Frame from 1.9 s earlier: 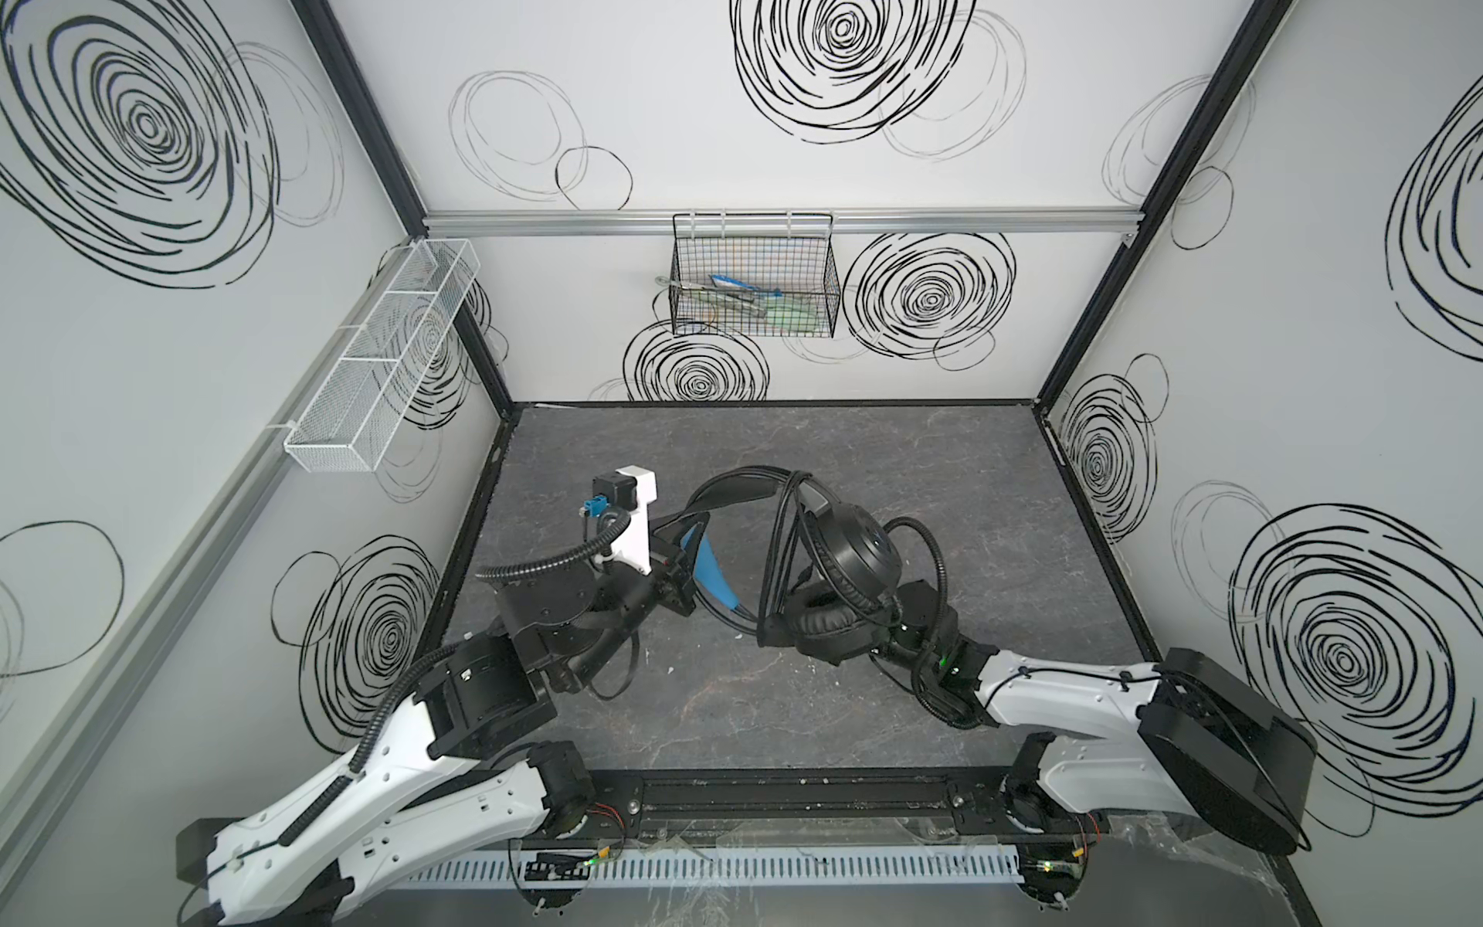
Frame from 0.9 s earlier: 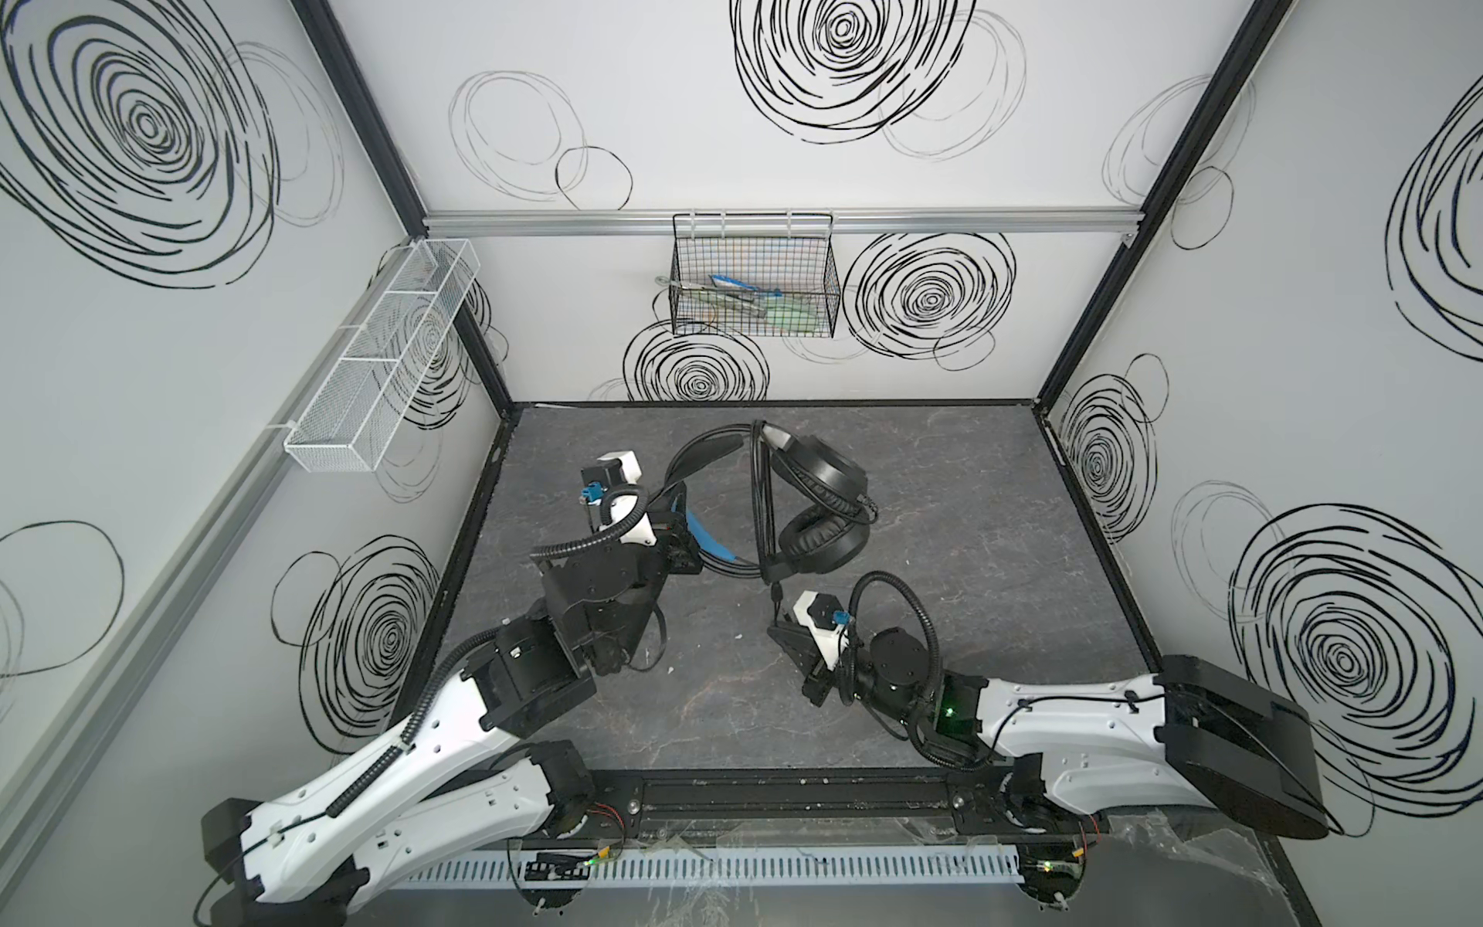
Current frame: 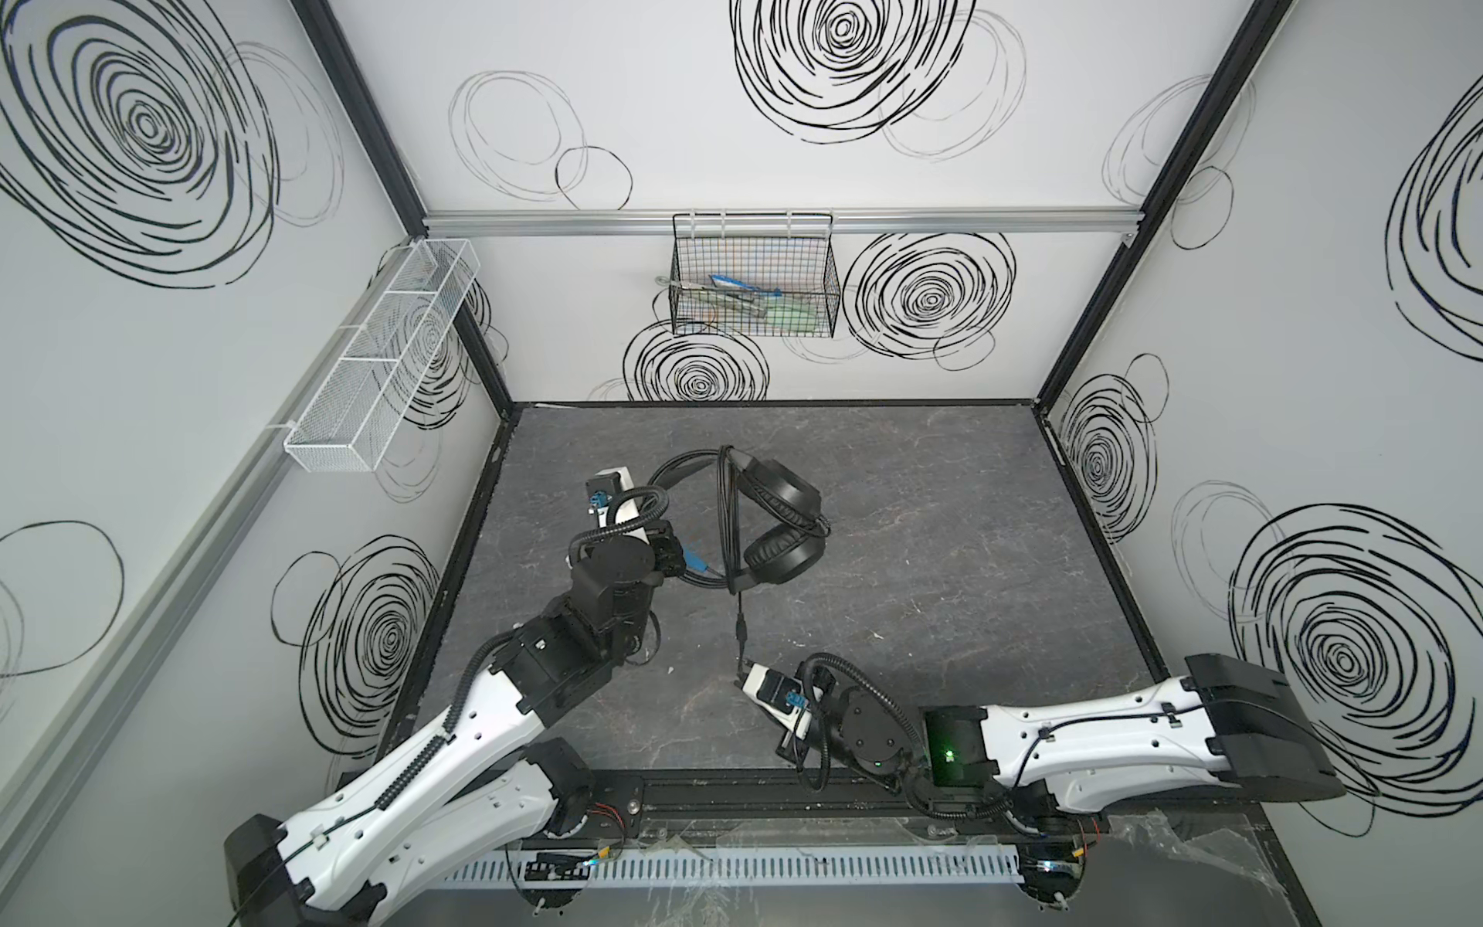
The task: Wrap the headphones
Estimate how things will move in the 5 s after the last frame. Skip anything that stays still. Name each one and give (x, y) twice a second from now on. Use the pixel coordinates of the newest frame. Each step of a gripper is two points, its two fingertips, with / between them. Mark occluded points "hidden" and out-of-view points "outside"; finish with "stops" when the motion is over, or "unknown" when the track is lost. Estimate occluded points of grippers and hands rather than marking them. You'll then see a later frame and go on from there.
black and blue headphones: (744, 517) (744, 531) (752, 562) (759, 593) (763, 614) (759, 612) (760, 607) (764, 611) (769, 616) stops
robot's left gripper: (648, 502)/(652, 501) (651, 518)/(655, 517) (671, 556)/(675, 557) (683, 586)/(687, 587) (690, 598)/(694, 599) (690, 601)/(693, 601) (697, 599)/(700, 599) (704, 607)/(708, 607) (712, 610)/(715, 611) stops
robot's right gripper: (735, 686)/(737, 683) (744, 677)/(746, 674) (753, 664)/(755, 661) (769, 647)/(771, 644) (773, 638)/(775, 636) (760, 621)/(762, 619) (753, 616)/(760, 611) (751, 620)/(772, 605) (756, 621)/(783, 602) (764, 619)/(792, 598) (763, 625)/(799, 601)

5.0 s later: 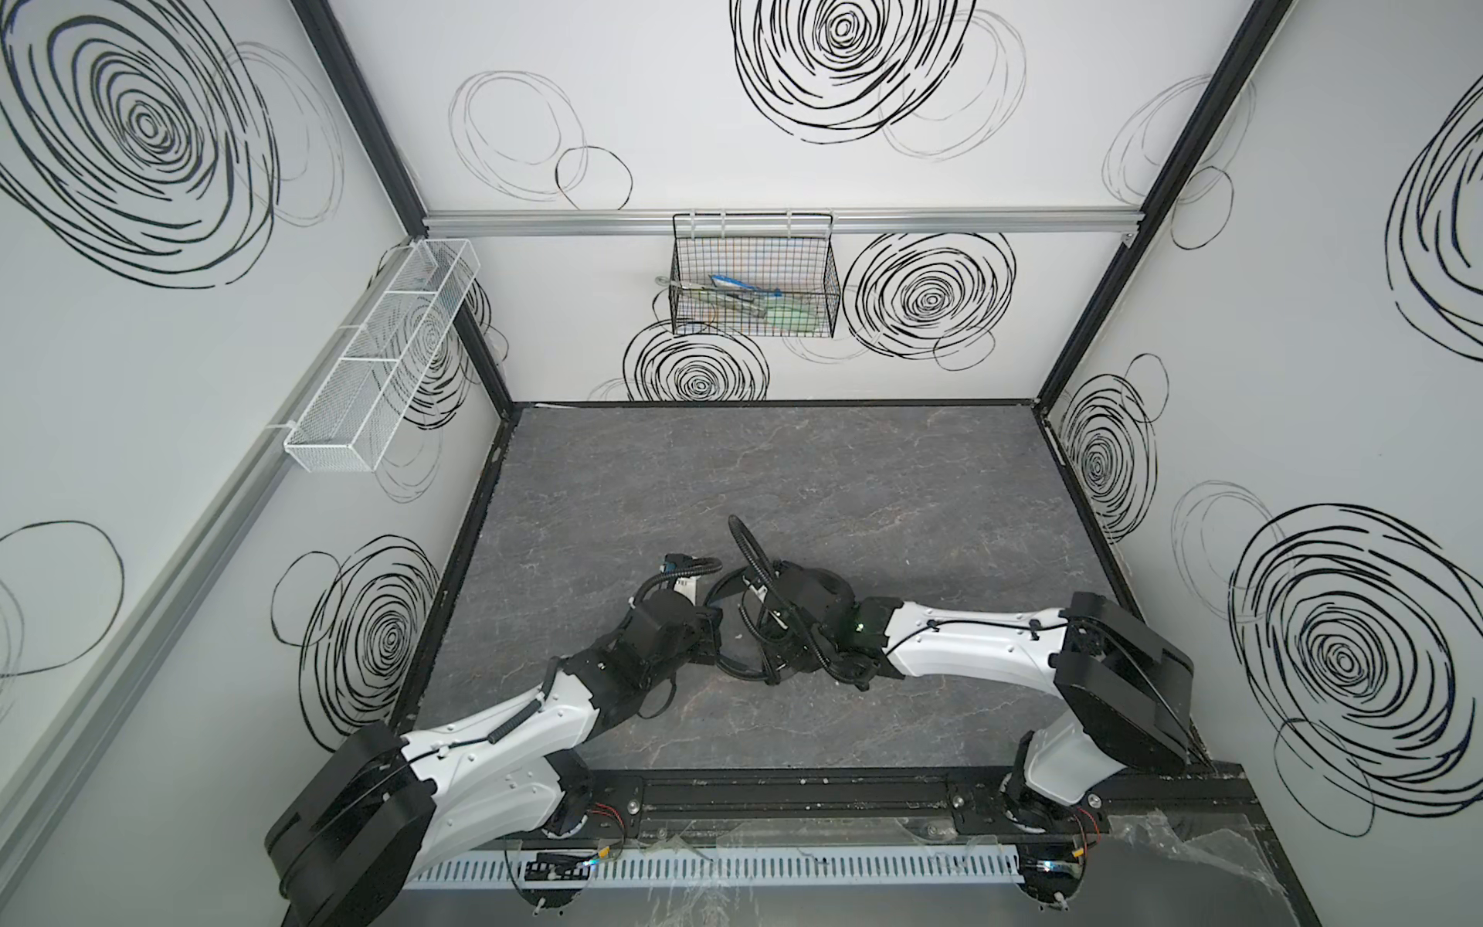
black and blue headphones: (776, 621) (778, 625) (777, 632) (776, 637) (776, 656) (776, 660) (774, 665) (774, 665) (769, 660) stops
robot's left gripper: (720, 616)/(723, 617) (719, 620)/(723, 620) (717, 629)/(720, 630) (715, 630)/(718, 630) (714, 639)/(717, 639) stops
robot's right gripper: (763, 625)/(799, 601) (765, 632)/(801, 604) (767, 637)/(797, 613) (763, 637)/(798, 609) (765, 625)/(802, 597) (779, 611)/(816, 585) (806, 697)/(853, 648) (809, 688)/(860, 661) (805, 699)/(841, 681) (809, 690)/(827, 681) (812, 683)/(834, 671)

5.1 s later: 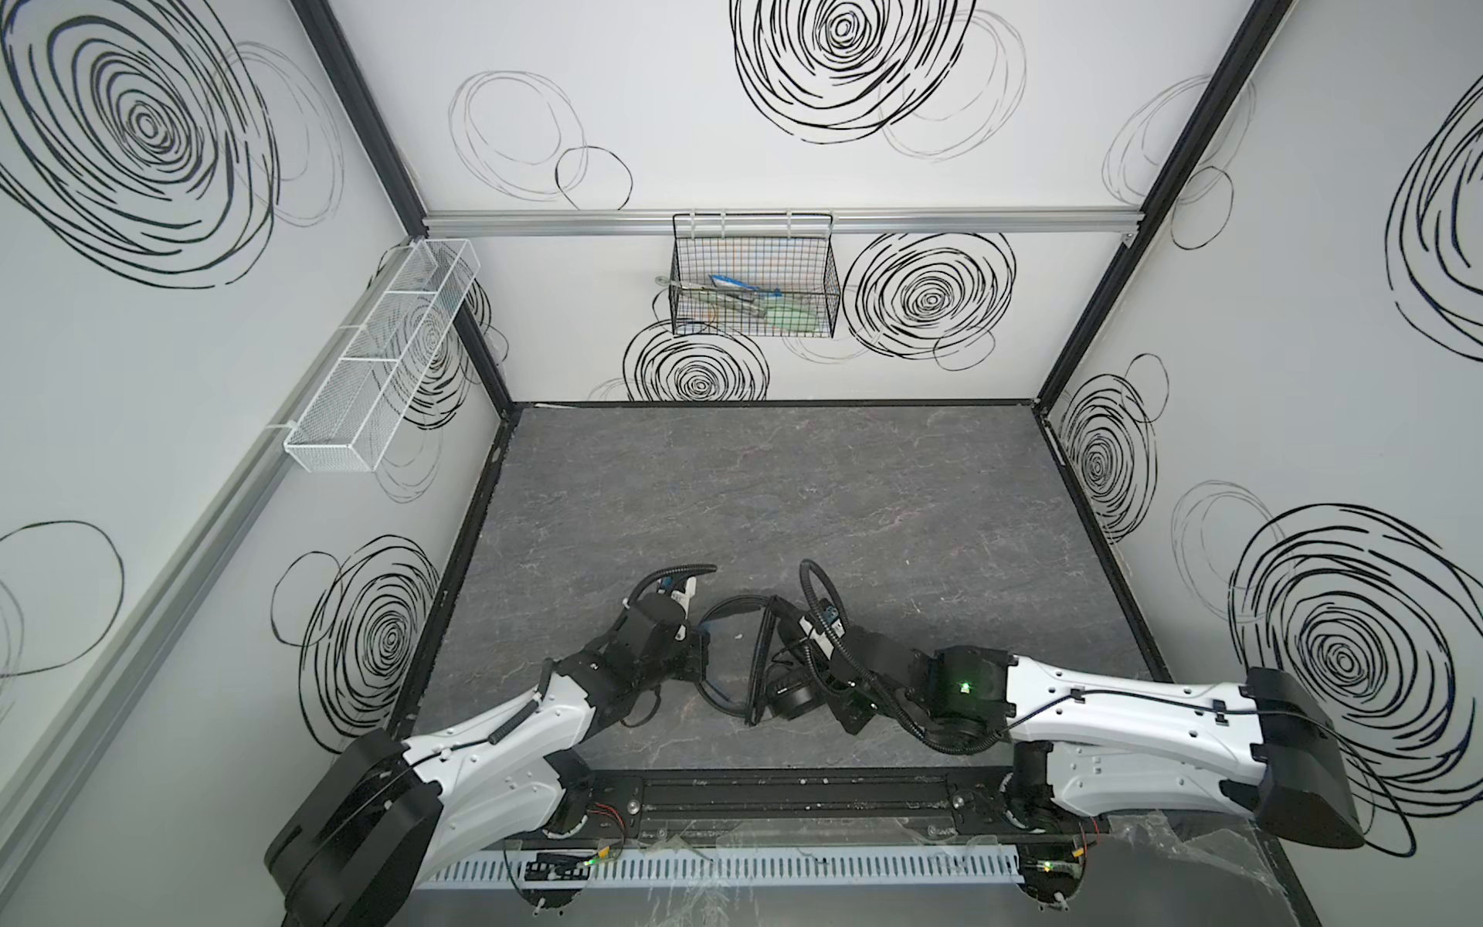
black and blue headphones: (765, 656) (765, 656) (765, 656) (765, 656) (765, 654) (763, 645) (762, 636) (762, 626) stops
robot's right gripper: (812, 681)/(833, 670) (799, 667)/(813, 659) (782, 653)/(795, 645) (770, 643)/(783, 634) (767, 644)/(780, 633) (756, 635)/(778, 622) (736, 632)/(771, 611) (741, 628)/(785, 601) (749, 638)/(795, 601) (751, 637)/(800, 599) (778, 607)/(832, 574)

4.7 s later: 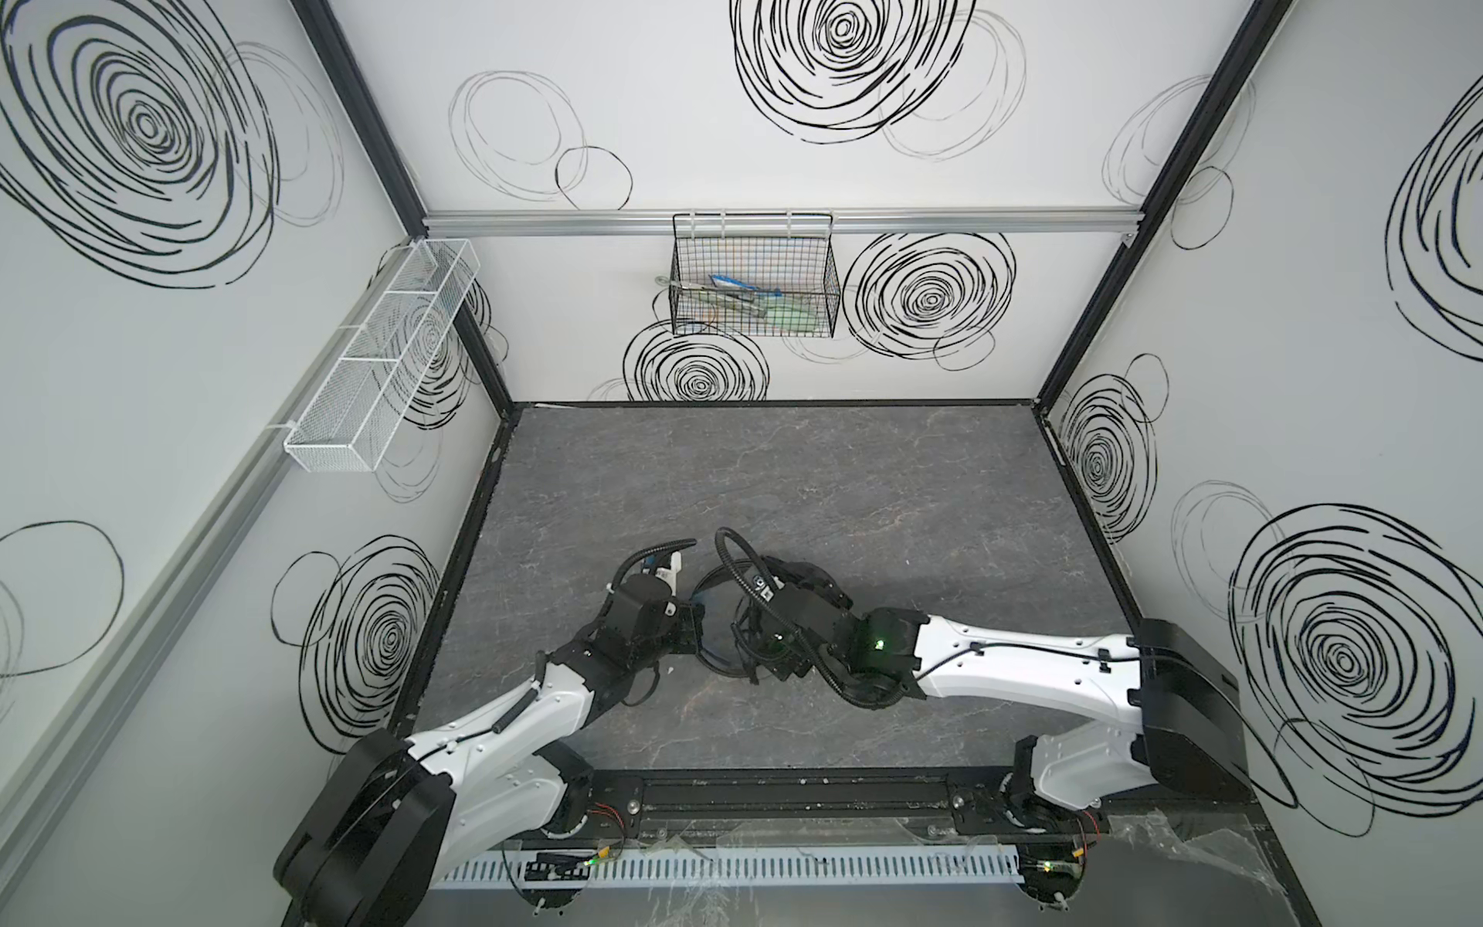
black and blue headphones: (762, 619) (758, 626) (751, 579) (760, 519) (767, 482) (765, 484) stops
robot's left gripper: (699, 610)/(702, 610) (689, 621)/(692, 621) (689, 577)/(692, 576) (706, 508)/(709, 507) (717, 478)/(719, 477) (714, 485)/(721, 483) (684, 493)/(727, 482) (638, 511)/(689, 501) (561, 521)/(619, 506) (551, 541)/(608, 528) (567, 536)/(624, 529)
robot's right gripper: (757, 627)/(808, 590) (782, 603)/(837, 571) (817, 550)/(874, 530) (834, 542)/(889, 528) (842, 536)/(897, 527) (843, 535)/(898, 526) (854, 532)/(908, 524) (891, 529)/(946, 530) (967, 504)/(1019, 530) (970, 499)/(1023, 524) (983, 508)/(1033, 535)

